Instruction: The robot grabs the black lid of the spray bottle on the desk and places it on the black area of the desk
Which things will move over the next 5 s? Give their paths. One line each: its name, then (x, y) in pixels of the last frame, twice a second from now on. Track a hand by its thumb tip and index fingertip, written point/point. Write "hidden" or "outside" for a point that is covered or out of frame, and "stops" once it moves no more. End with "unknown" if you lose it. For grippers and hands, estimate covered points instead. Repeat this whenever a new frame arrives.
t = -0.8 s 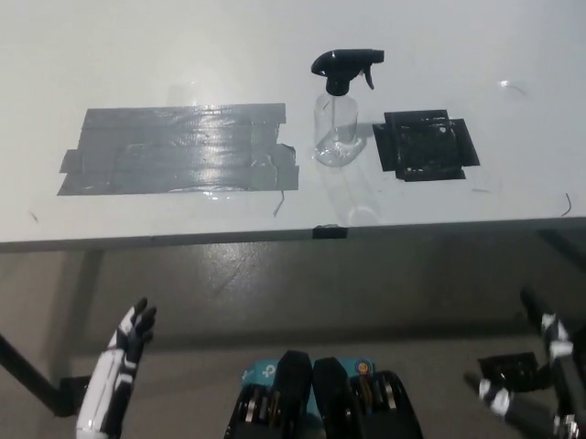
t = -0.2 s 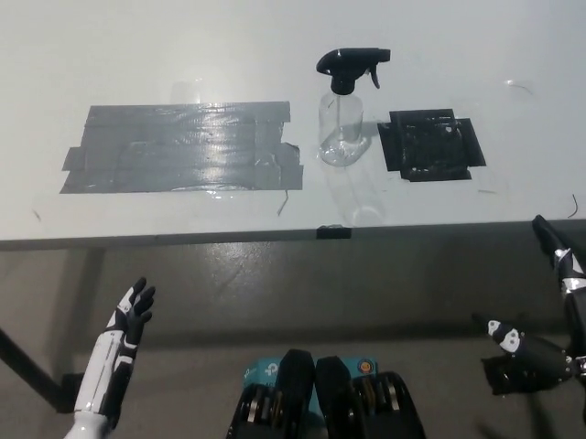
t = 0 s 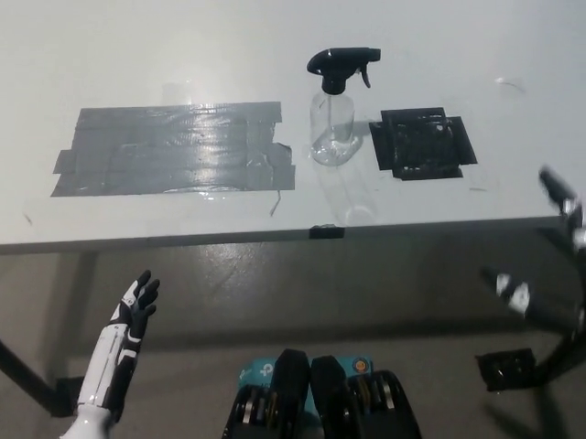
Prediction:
black spray lid with tube: (340, 69) (345, 67) (347, 67) (348, 67) (348, 67) (348, 67) (349, 65) (352, 64) (354, 63) stops
left robot hand: (153, 306)/(148, 272) (162, 312)/(157, 275) (184, 323)/(178, 282) (203, 331)/(196, 288) (211, 332)/(203, 288) (219, 333)/(209, 287) (226, 334)/(214, 283) (227, 335)/(220, 282) (223, 332)/(227, 281) (224, 330)/(231, 279) (227, 322)/(234, 272)
right robot hand: (483, 272)/(543, 169) (456, 81)/(513, 0) (409, 51)/(444, 0) (365, 39)/(375, 0) (350, 73)/(335, 5) (348, 91)/(332, 17) (348, 103)/(339, 28) (343, 102)/(338, 30) (342, 82)/(334, 22) (343, 74)/(335, 22) (346, 75)/(336, 39)

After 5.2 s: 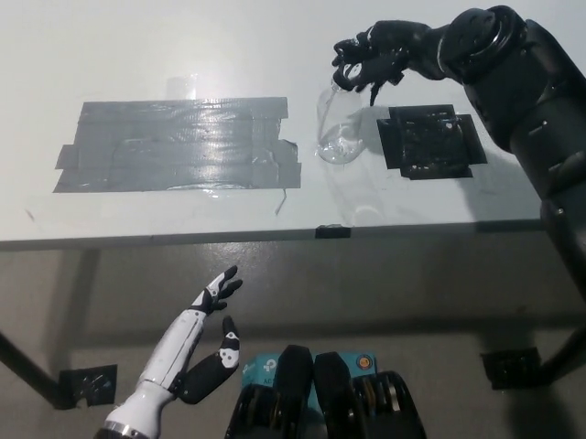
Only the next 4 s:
black spray lid with tube: (360, 67) (369, 63) (388, 18) (426, 4) (457, 57) (451, 147) stops
left robot hand: (228, 316)/(235, 267) (232, 310)/(241, 260) (234, 307)/(243, 257) (235, 308)/(245, 259) (234, 309)/(246, 262) (235, 311)/(248, 266) (235, 314)/(249, 270) (232, 315)/(239, 268) (225, 314)/(223, 271)
right robot hand: (347, 76)/(335, 48) (351, 71)/(345, 44) (376, 18)/(377, 9) (420, 2)/(424, 0) (457, 44)/(461, 31) (450, 119)/(467, 89) (439, 89)/(480, 56) (449, 55)/(508, 30) (457, 249)/(505, 178)

